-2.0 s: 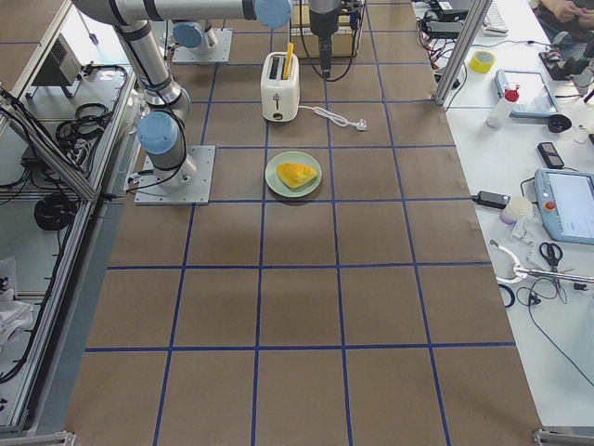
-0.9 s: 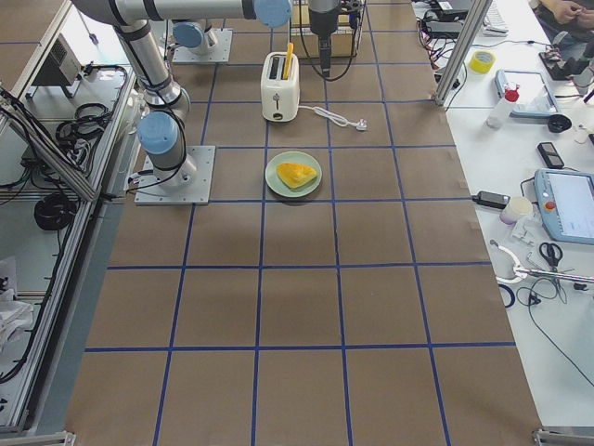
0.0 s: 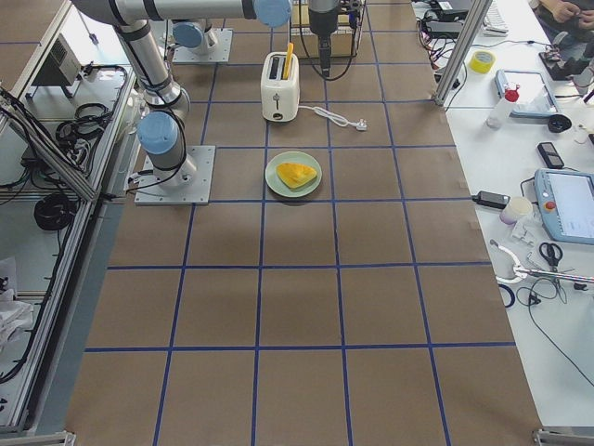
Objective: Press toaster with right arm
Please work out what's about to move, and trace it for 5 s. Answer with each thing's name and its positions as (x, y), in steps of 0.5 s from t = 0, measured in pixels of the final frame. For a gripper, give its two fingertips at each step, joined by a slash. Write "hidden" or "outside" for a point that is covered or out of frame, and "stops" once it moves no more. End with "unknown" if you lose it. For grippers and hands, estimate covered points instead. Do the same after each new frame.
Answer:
robot's right gripper: (325, 58)/(326, 77) (316, 58)/(316, 76) (285, 60)/(284, 67) (261, 67)/(261, 67) (261, 72)/(261, 72) (287, 82)/(287, 82) (288, 83)/(288, 83) (280, 89)/(280, 89) stops

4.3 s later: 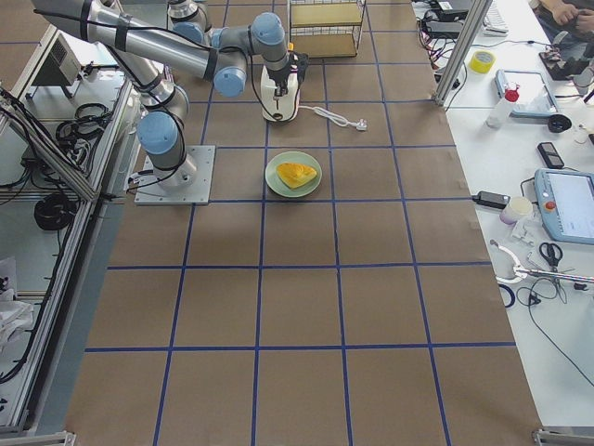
toaster lever: (277, 98) (277, 98) (277, 98) (276, 98) (276, 102) (276, 106) (276, 110) (276, 110) (276, 104) (276, 98) (276, 97)
robot's right gripper: (285, 92)/(285, 92) (283, 93)/(283, 93) (280, 90)/(280, 91) (280, 92)/(280, 92) (274, 98)/(274, 98) (273, 102)/(273, 102) (274, 106)/(274, 106) (276, 110)/(276, 110) (282, 110)/(282, 111) (304, 91)/(303, 99) (313, 60)/(313, 79)

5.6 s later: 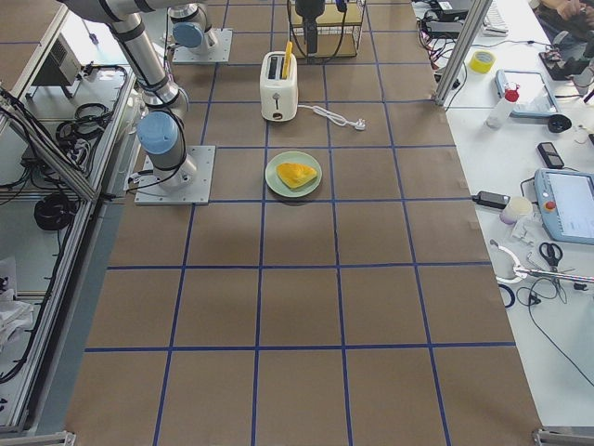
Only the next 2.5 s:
robot's right gripper: (308, 46)/(310, 64) (307, 50)/(313, 67) (328, 52)/(329, 73) (329, 49)/(330, 70) stops

